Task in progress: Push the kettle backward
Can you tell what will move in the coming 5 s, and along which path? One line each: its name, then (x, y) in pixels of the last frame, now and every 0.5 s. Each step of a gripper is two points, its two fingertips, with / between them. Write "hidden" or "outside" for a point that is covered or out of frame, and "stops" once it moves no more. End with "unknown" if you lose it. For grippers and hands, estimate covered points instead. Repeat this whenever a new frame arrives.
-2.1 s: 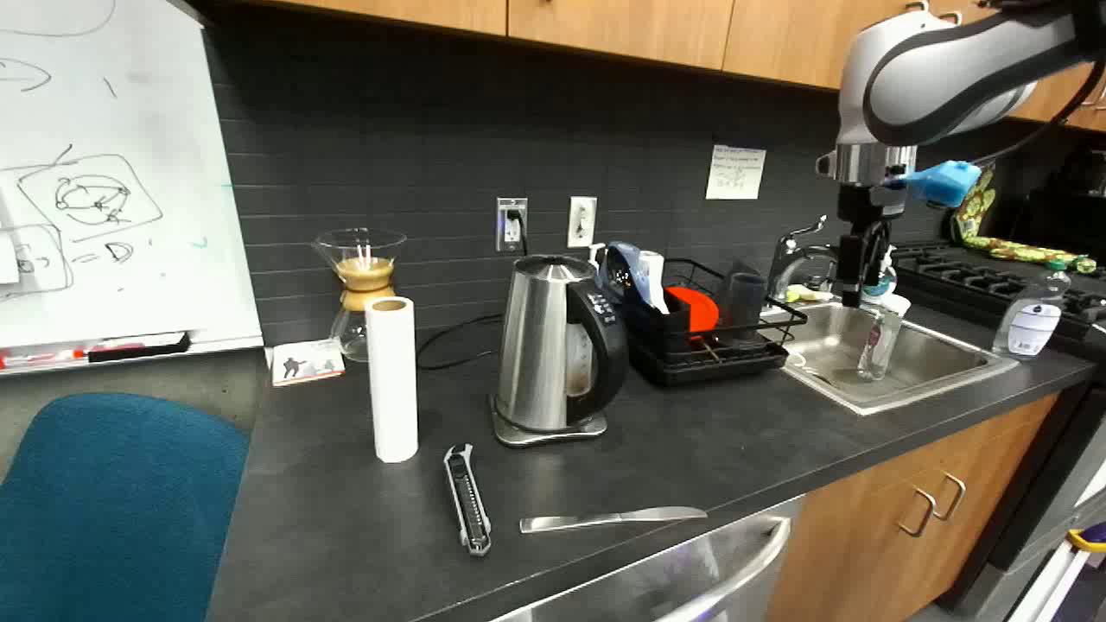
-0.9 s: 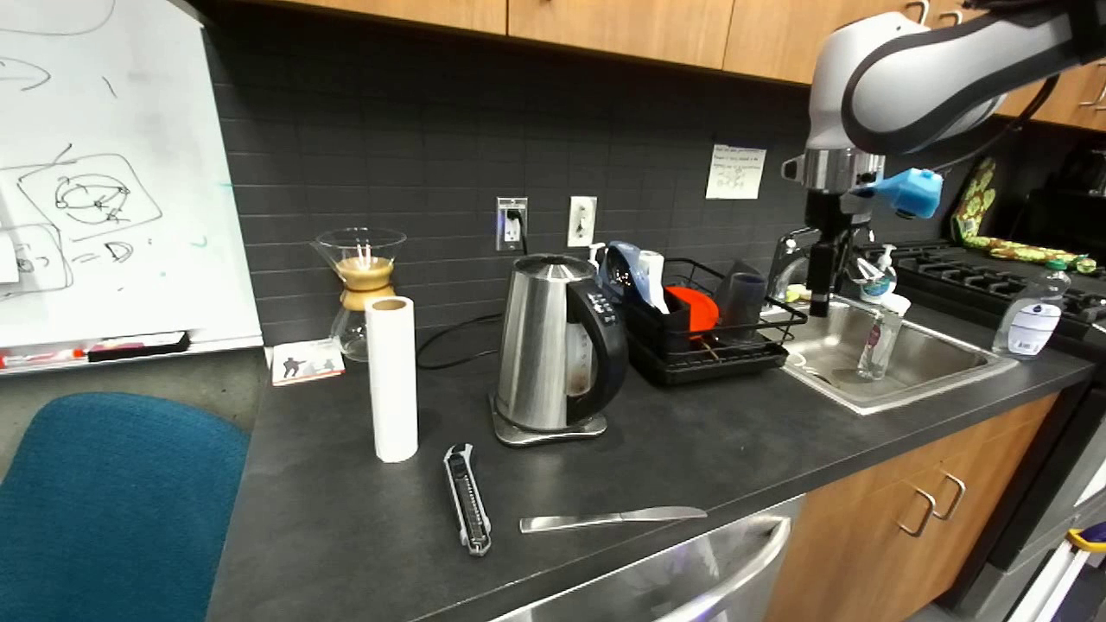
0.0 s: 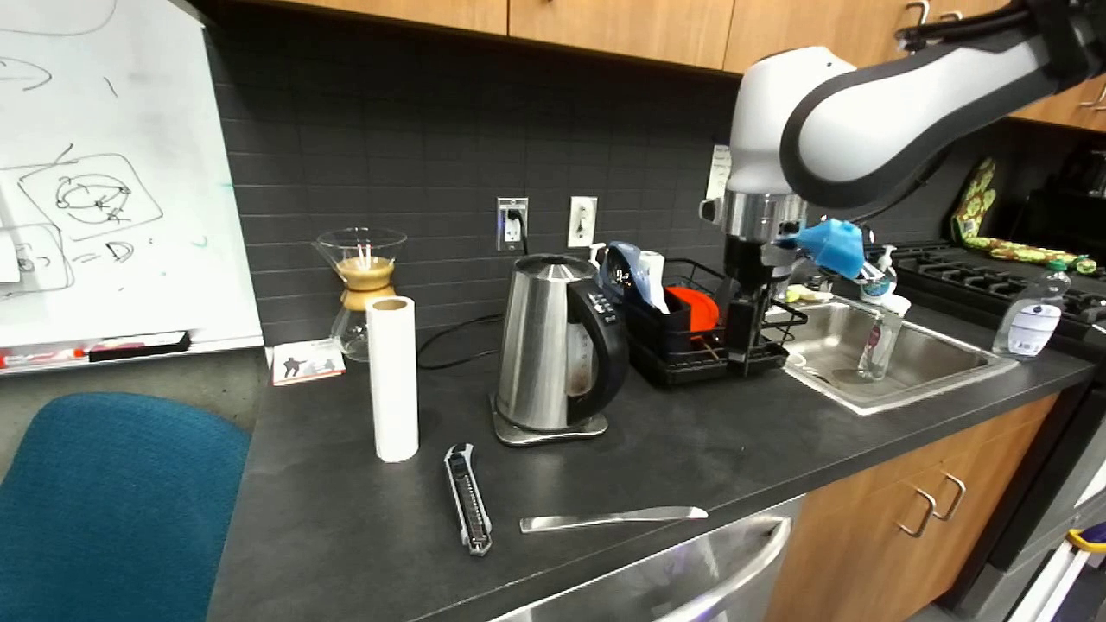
gripper: (749, 346)/(737, 375) (714, 392)/(699, 431) (667, 402)/(640, 439) (631, 437)/(601, 458) (628, 479)/(622, 483) (647, 483)/(646, 483) (644, 418)/(643, 418) (630, 407)/(630, 407) (611, 406)/(610, 406) (604, 422)/(604, 422) (594, 427)/(594, 427)

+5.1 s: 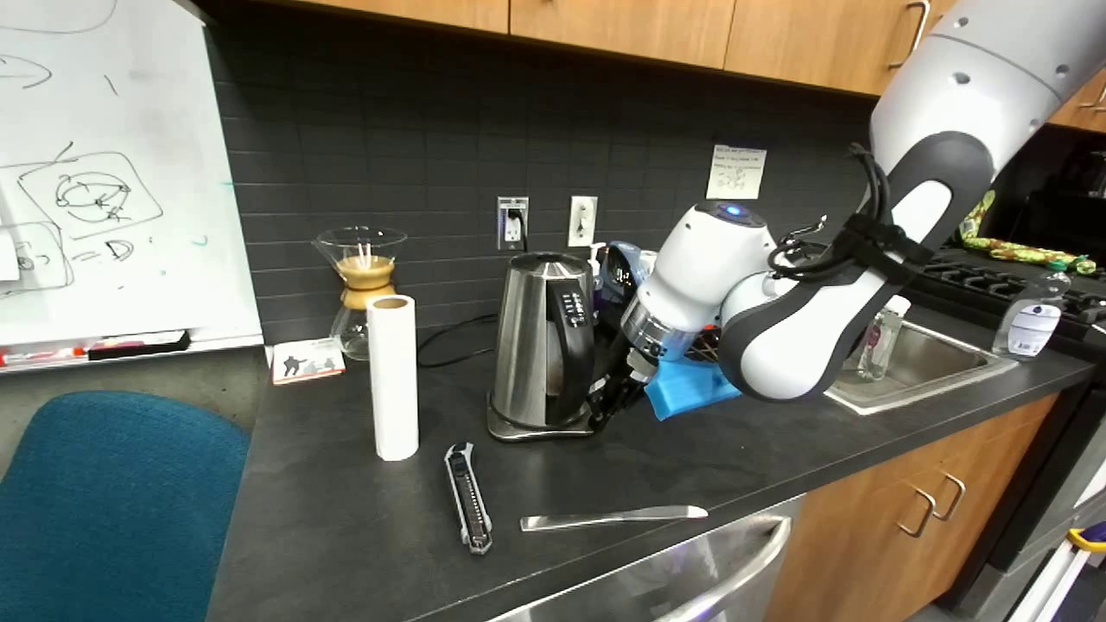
stainless steel electric kettle: (543, 347) (535, 344) (525, 340) (513, 333) (501, 325) (490, 318) (482, 314) stops
gripper: (594, 427)/(593, 427) (586, 421)/(586, 421) (572, 408)/(572, 408) (559, 396)/(559, 396) (548, 381)/(548, 381) (537, 369)/(537, 369) (529, 366)/(529, 366) (525, 369)/(525, 369) (523, 386)/(522, 386) (535, 396)/(534, 396) (544, 413)/(544, 413)

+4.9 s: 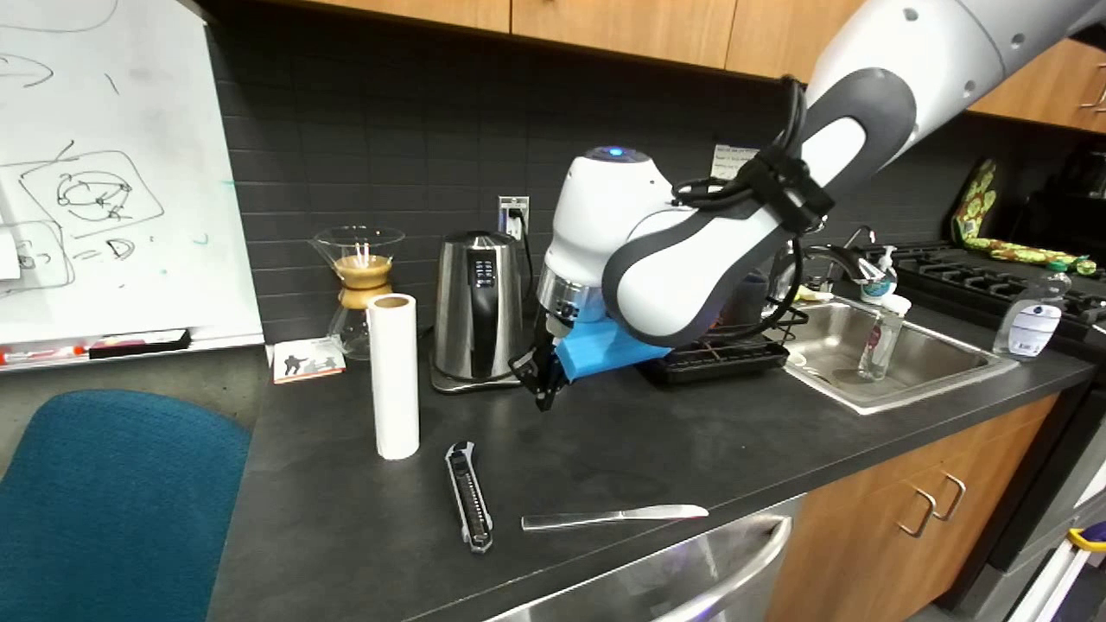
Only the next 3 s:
gripper: (542, 407)/(542, 408) (556, 431)/(555, 431) (589, 439)/(588, 440) (624, 442)/(623, 442) (676, 437)/(655, 451) (734, 423)/(692, 453) (760, 400)/(720, 430)

